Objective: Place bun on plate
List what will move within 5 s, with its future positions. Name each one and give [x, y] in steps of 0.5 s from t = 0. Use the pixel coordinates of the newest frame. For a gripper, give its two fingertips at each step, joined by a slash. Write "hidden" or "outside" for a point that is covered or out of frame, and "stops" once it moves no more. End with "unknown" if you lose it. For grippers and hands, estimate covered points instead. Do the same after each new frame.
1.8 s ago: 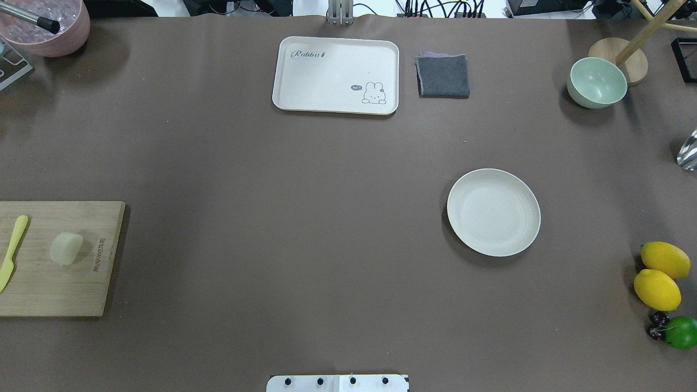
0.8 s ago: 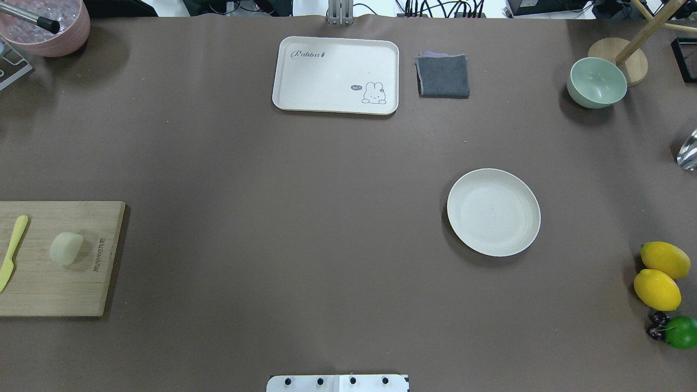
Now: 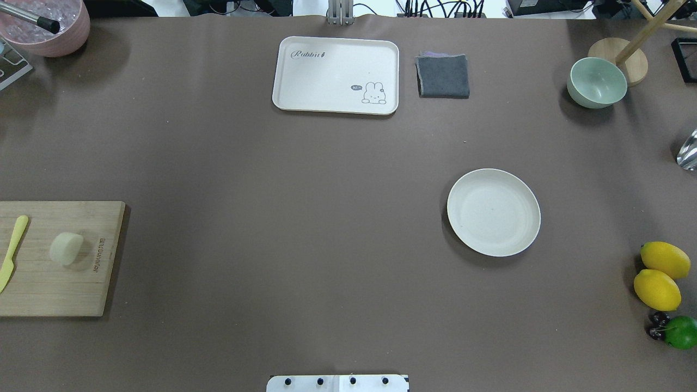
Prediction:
round white plate: [493, 212] [493, 212] [493, 212] [493, 212] [485, 213] [468, 214] [396, 190] [325, 206] [301, 218] [295, 224] [295, 224]
robot's left gripper: outside outside outside outside outside outside outside outside outside outside outside/[12, 132]
robot's right gripper: outside [616, 151]/[656, 152] [538, 193]/[573, 195] [525, 210]/[552, 212] [527, 218]/[532, 219] [513, 213]/[514, 214] [441, 196]/[443, 197] [368, 218]/[370, 218] [341, 230]/[343, 230] [333, 207]/[356, 215] [395, 140]/[438, 150]

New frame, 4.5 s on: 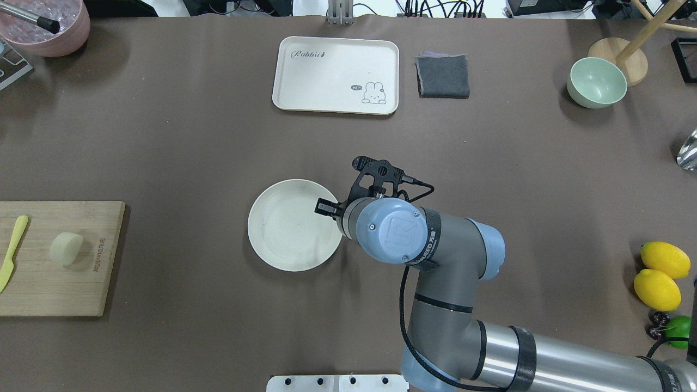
pale steamed bun: [66, 248] [66, 248] [66, 248] [66, 248] [67, 249] [71, 250] [69, 242] [122, 215] [226, 207] [294, 209] [307, 216]
robot's left gripper: outside outside/[16, 136] [5, 189]/[40, 192] [52, 218]/[86, 223] [66, 233]/[97, 239] [78, 239]/[93, 243] [86, 233]/[89, 234] [135, 201]/[138, 201] [239, 188]/[242, 187] [304, 198]/[307, 198] [303, 207]/[321, 204]
robot's right gripper: [334, 203]/[359, 211] [403, 135]/[446, 145] [548, 88]/[593, 91] [672, 109]/outside outside outside outside outside outside outside outside

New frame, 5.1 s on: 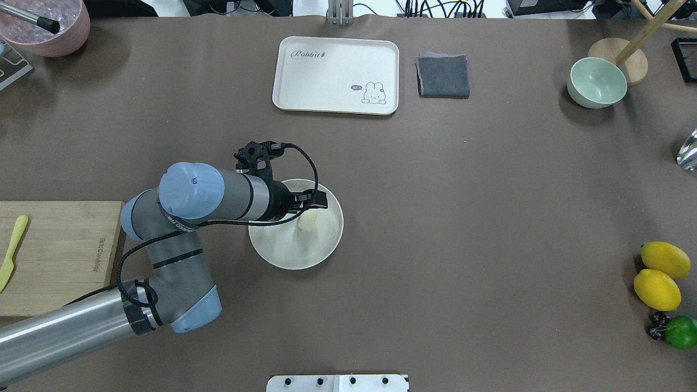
robot's left gripper: [301, 207]/[323, 203] [290, 195]/[324, 188] [210, 149]/[249, 143] [60, 85]/[108, 91] outside outside outside outside outside outside outside

